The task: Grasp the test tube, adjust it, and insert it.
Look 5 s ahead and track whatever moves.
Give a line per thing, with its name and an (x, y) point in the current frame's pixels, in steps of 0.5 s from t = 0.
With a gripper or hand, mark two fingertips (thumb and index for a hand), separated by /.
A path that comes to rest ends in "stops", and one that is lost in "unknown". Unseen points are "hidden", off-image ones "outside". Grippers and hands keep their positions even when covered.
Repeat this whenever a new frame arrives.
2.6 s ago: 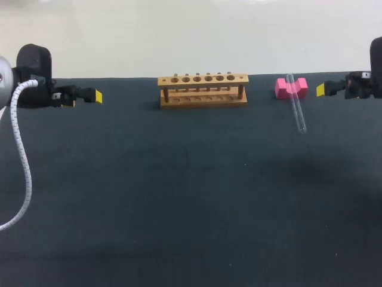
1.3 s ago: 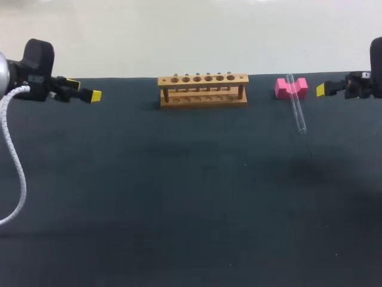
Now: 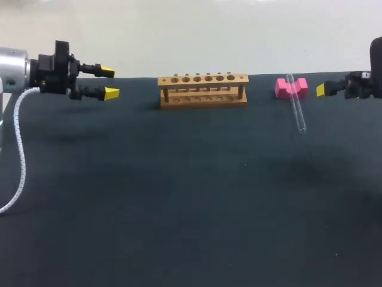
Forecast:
robot's right gripper: (319, 94)/(346, 96) (319, 94)/(346, 96) (320, 95)/(348, 97) (308, 89)/(339, 85) (300, 93)/(330, 88) (301, 94)/(331, 90) (306, 102)/(336, 95) (299, 97)/(329, 90) (294, 88)/(324, 85) (292, 86)/(324, 83) (286, 86)/(318, 85)

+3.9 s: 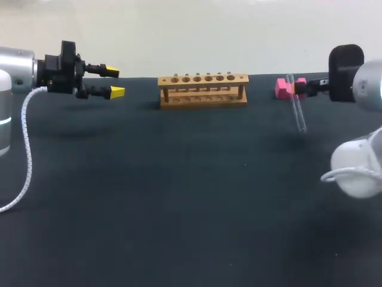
clear glass test tube: (296, 103) (296, 103) (296, 103) (296, 103) (296, 103) (296, 103) (296, 103) (296, 103) (296, 100) (296, 97) (289, 90)
robot's right gripper: (296, 89)/(325, 86) (292, 86)/(323, 84) (288, 86)/(320, 85) (282, 91)/(313, 90) (280, 97)/(310, 97) (280, 103)/(310, 102) (278, 104)/(308, 102) (286, 104)/(300, 103) (290, 105)/(296, 104) (291, 102)/(298, 102) (284, 89)/(291, 90)

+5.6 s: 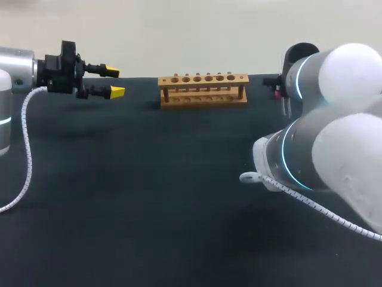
clear glass test tube: (284, 86) (282, 85) (260, 91) (238, 93) (223, 94) (221, 94) (219, 96) (218, 98) (217, 99) (218, 99) (220, 94)
robot's right gripper: (279, 87)/(286, 88) (278, 86)/(285, 87) (256, 88)/(264, 89) (234, 91)/(241, 91) (218, 90)/(226, 90) (215, 91)/(222, 92) (215, 95)/(222, 95) (213, 96)/(220, 96) (213, 97)/(220, 97) (212, 98)/(220, 99) (214, 95)/(222, 96)

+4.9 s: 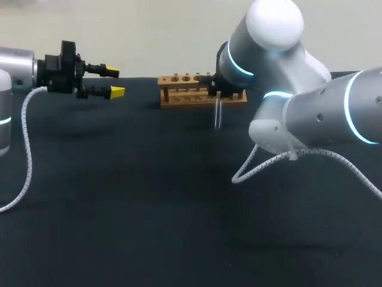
clear glass test tube: (220, 95) (221, 91) (227, 92) (230, 89) (230, 89) (230, 91) (231, 91) (231, 87) (230, 88) (224, 90) (217, 92)
human hand: outside outside outside outside outside (288, 68)/(274, 57) (246, 66)/(233, 56) (241, 66)/(226, 56) outside outside outside
robot's right gripper: (214, 97)/(221, 98) (218, 91)/(225, 92) (223, 89)/(230, 90) (224, 85)/(232, 86) (226, 85)/(234, 87) (226, 86)/(234, 87) (226, 86)/(234, 87) (226, 86)/(234, 87) (225, 87)/(233, 88) (216, 92)/(223, 92) (211, 92)/(219, 92)

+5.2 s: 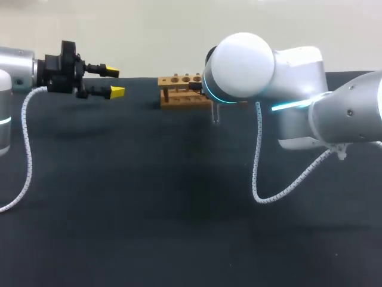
clear glass test tube: (215, 93) (214, 95) (214, 97) (214, 100) (214, 100) (214, 99) (215, 96) (217, 93) stops
human hand: outside outside outside outside outside outside outside outside outside (271, 72)/(256, 61) (248, 72)/(235, 62)
robot's right gripper: (211, 93)/(218, 93) (210, 94)/(218, 94) (210, 97)/(217, 97) (210, 100)/(218, 101) (210, 102)/(218, 102) (210, 99)/(217, 100) (212, 93)/(220, 95) (215, 87)/(223, 88) stops

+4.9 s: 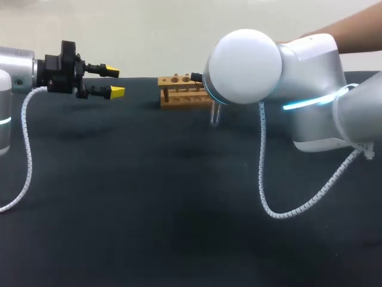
clear glass test tube: (218, 93) (218, 91) (219, 90) (215, 91) (215, 93) (216, 95) (216, 98) (217, 99) (216, 94) (214, 85) (215, 75)
human hand: (233, 69)/(220, 59) (310, 87)/(295, 75) outside outside outside outside outside outside outside outside outside
robot's right gripper: (216, 87)/(224, 88) (215, 87)/(223, 88) (215, 88)/(222, 88) (210, 92)/(218, 92) (211, 95)/(218, 95) (211, 95)/(218, 96) (213, 99)/(220, 99) (214, 99)/(221, 100) (212, 96)/(220, 97) (212, 81)/(219, 82) (214, 68)/(222, 69)

